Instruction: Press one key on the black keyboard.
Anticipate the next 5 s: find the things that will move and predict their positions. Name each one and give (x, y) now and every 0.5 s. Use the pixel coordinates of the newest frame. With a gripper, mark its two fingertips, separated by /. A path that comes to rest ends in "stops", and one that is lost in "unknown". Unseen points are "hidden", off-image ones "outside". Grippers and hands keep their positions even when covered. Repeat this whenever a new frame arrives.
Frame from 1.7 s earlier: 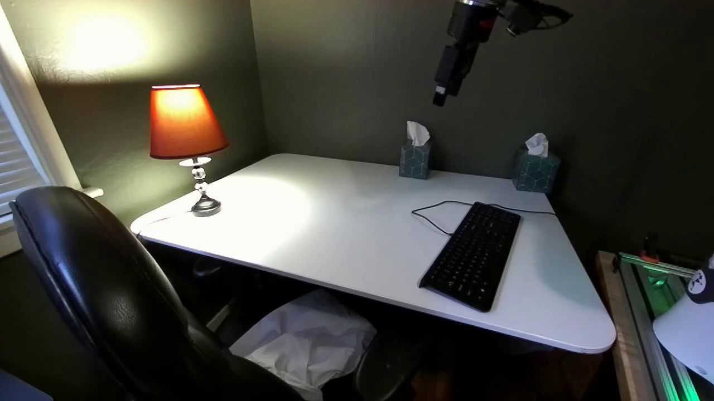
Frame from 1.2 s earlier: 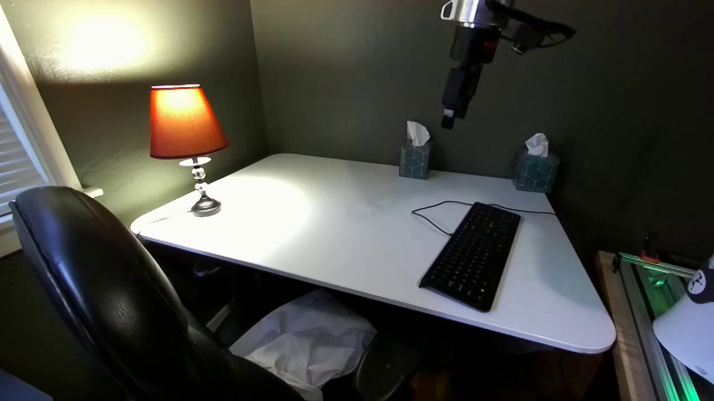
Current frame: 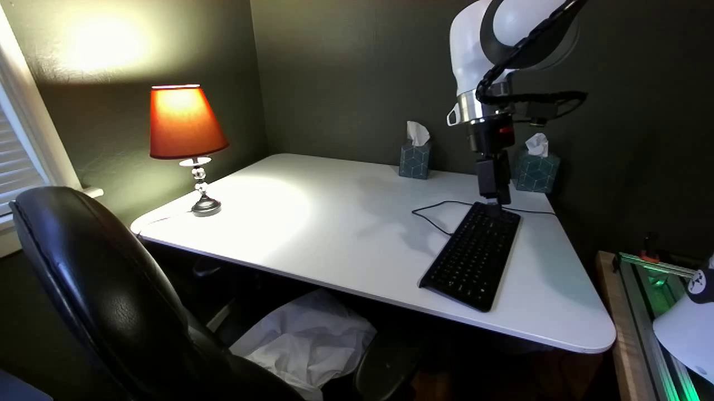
gripper: (505, 204)/(498, 217) (505, 207)/(498, 220) (510, 226)/(502, 241) (506, 249)/(500, 259) (487, 264)/(487, 264) (478, 269)/(478, 269) (474, 270)/(474, 270) (472, 270)/(472, 270) (463, 272)/(463, 273) (458, 275)/(458, 276) (456, 278)/(456, 278)

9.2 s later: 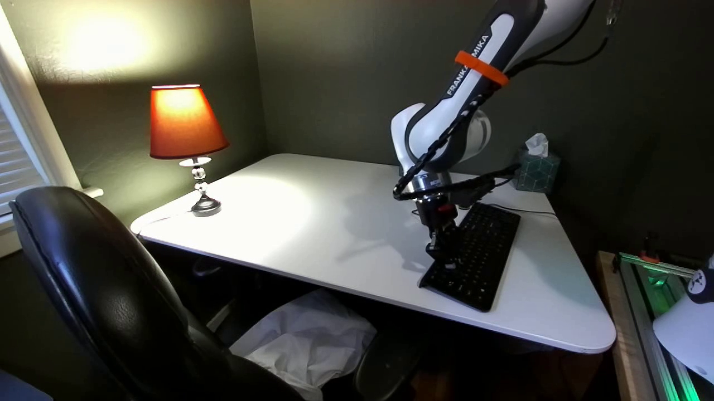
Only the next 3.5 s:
gripper: (458, 276)/(458, 277) (454, 276)/(454, 276) (454, 276)/(454, 276) (454, 276)/(454, 276) (455, 276)/(455, 276) (458, 269)/(457, 270) (459, 255)/(449, 266) (464, 239)/(449, 256)

